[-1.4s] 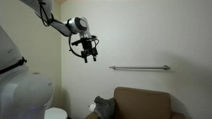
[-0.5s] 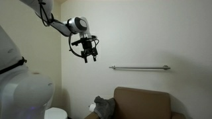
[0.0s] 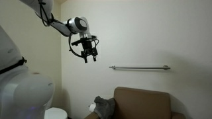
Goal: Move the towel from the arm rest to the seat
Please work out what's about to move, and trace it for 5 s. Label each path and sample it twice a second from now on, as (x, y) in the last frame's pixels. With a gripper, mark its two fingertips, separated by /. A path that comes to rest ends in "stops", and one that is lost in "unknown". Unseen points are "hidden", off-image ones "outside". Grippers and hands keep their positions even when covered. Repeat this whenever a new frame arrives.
gripper: (95, 61)/(87, 63) (94, 55)/(87, 57) (101, 56)/(95, 58) (102, 62)/(95, 62) (102, 62)/(95, 62) (104, 73)/(97, 72) (104, 83)/(96, 82) (104, 91)/(97, 89) (103, 97)/(96, 95) (103, 100)/(97, 98) (103, 102)/(97, 100)

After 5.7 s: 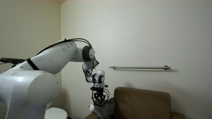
grey towel: (105, 108) (104, 108) (103, 108) (103, 109) (103, 111) (109, 111) (118, 111) (118, 110) (117, 110) (118, 111) (126, 112)
gripper: (101, 104)/(97, 103) (99, 105)/(98, 104) (97, 104)/(97, 104) (98, 102)/(97, 101) (100, 105)/(100, 104) (111, 105)/(110, 105) (119, 106)/(118, 105) (116, 103)/(116, 102) (116, 103)/(116, 103) (118, 104)/(117, 103) (126, 108)/(125, 107)

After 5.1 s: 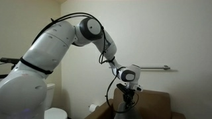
gripper: (126, 109)/(126, 108) outside/(127, 118) outside outside outside outside outside outside outside outside outside

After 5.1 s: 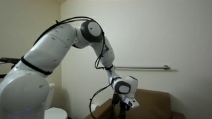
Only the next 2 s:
gripper: outside/(120, 118) (113, 118)/(112, 112) (116, 112)/(110, 109) (117, 108)/(109, 107) (119, 106)/(109, 104)

